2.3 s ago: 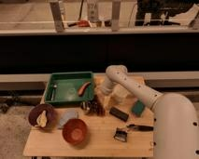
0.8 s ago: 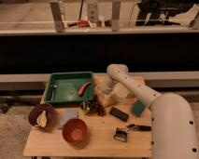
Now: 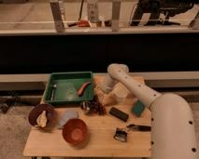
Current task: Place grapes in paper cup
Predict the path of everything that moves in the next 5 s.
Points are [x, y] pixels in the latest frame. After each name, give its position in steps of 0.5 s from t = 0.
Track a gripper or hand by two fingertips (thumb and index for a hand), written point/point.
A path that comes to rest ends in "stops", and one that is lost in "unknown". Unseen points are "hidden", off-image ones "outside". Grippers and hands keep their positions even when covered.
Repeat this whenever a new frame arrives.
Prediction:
human hand: outside outside outside outside outside outside outside outside [98, 26]/[93, 26] [106, 26]/[103, 27] [102, 26]/[98, 27]
robot's right gripper: [102, 101]/[94, 89] [100, 99]/[95, 91] [100, 95]/[97, 91] [100, 91]/[98, 88] [102, 91]/[97, 84] [104, 92]/[96, 81] [104, 92]/[96, 81] [106, 94]/[95, 80] [106, 96]/[94, 82] [106, 97]/[94, 83] [106, 98]/[94, 85]

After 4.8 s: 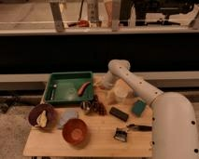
bunch of dark red grapes: [99, 106] [99, 106] [99, 106] [99, 106] [99, 107] [99, 107] [99, 107] [101, 104] [103, 101] [106, 99] [108, 96]
black rectangular block: [119, 114] [119, 114] [119, 114] [119, 114] [119, 114] [119, 114] [120, 113] [119, 112] [119, 111] [119, 110] [119, 109]
human hand: [112, 26]/[109, 27] [88, 26]/[82, 26] [95, 26]/[90, 27] [94, 19]/[90, 21] [94, 14]/[90, 15] [98, 18]/[93, 18] [102, 16]/[97, 17] outside outside outside outside
robot's right gripper: [106, 98]/[94, 84] [106, 98]/[94, 85] [107, 99]/[94, 86] [110, 100]/[93, 92] [112, 101]/[94, 98] [112, 103]/[93, 104] [110, 106]/[93, 107] [103, 107]/[98, 108] [102, 106]/[100, 106] [103, 103]/[101, 103] [105, 100]/[103, 100]

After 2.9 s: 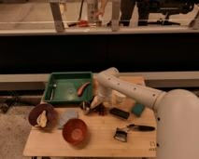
bunch of dark red grapes: [99, 108] [101, 105] [103, 102] [105, 99] [107, 96] [109, 94] [111, 91] [113, 88] [116, 85] [118, 82] [120, 79]
black rectangular block: [120, 113] [119, 112] [119, 111] [119, 110] [119, 109] [118, 108] [118, 107] [118, 106] [117, 105] [117, 104] [117, 103]
robot's right gripper: [111, 106]/[93, 107] [105, 108]/[97, 108] [102, 106]/[100, 106] [102, 104]/[101, 104] [103, 101]/[102, 101] [106, 97]/[105, 97] [110, 92]/[107, 92] [114, 88]/[113, 87] [116, 85]/[115, 85] [119, 82]/[118, 81] [123, 78]/[121, 78]

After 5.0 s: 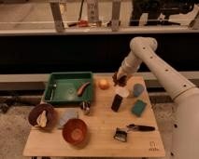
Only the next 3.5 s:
bunch of dark red grapes: [120, 79] [121, 80] [123, 80] [124, 80] [126, 81] [127, 81] [129, 81] [131, 81]
robot's right gripper: [123, 78]/[121, 78] [129, 77]/[127, 77] [131, 78]/[130, 78] [134, 79]/[132, 79] [135, 80]/[132, 79] [136, 80]/[132, 80] [137, 80]/[133, 80] [136, 80]/[134, 80]

